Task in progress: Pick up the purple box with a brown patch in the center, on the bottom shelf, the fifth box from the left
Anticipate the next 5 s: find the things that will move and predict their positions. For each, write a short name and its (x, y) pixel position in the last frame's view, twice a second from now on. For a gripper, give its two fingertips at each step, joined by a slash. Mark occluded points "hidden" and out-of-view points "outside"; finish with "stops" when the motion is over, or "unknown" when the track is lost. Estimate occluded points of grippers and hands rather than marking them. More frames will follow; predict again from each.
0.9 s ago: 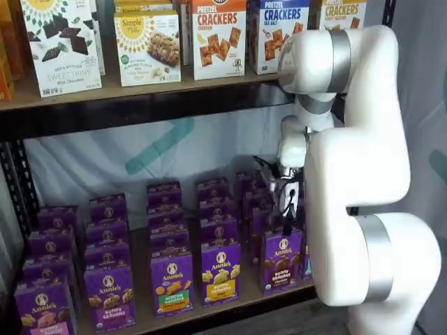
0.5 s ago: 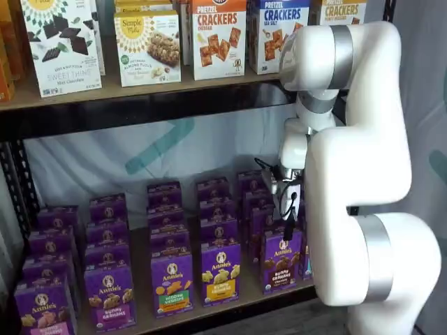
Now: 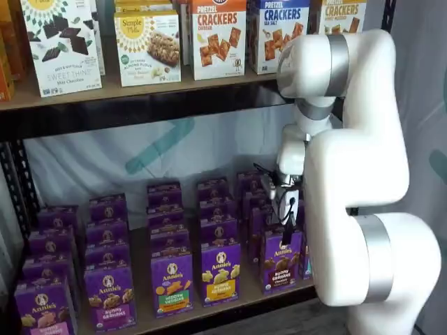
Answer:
gripper: (286, 245)/(280, 229) (284, 250)/(279, 234) (282, 255)/(277, 240) (281, 258)/(276, 243) (280, 258)/(276, 245) (280, 257)/(277, 248) (281, 256)/(278, 248) (282, 255)/(280, 248) (285, 253)/(281, 246) stops

